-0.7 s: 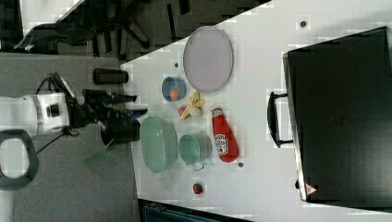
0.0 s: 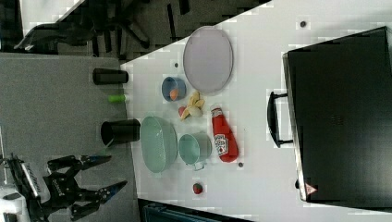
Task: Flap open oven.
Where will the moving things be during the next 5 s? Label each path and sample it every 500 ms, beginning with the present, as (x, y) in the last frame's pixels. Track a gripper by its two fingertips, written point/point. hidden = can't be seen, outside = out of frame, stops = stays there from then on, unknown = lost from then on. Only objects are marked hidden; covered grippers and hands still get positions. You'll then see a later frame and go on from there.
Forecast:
oven door with black handle: (290, 121) (290, 121) (290, 121) (290, 121) (290, 121) (289, 121) (287, 120) (284, 119) (281, 118) (276, 118) (276, 117)
black two-finger gripper: (111, 158)/(127, 182) (149, 152)/(159, 169) (186, 146)/(192, 156) (223, 133)/(228, 137) (253, 125)/(261, 126) (275, 125)/(284, 124) (272, 123)/(281, 122) (270, 122)/(278, 121) (266, 121)/(272, 120) (256, 123)/(259, 122) (257, 124)/(259, 123)

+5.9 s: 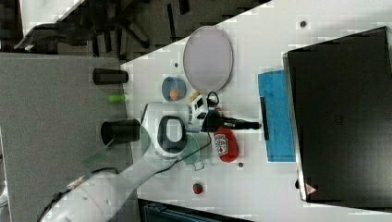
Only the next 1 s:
black two-finger gripper: (261, 126)/(258, 126) (217, 110)/(217, 112) (176, 95)/(179, 100)

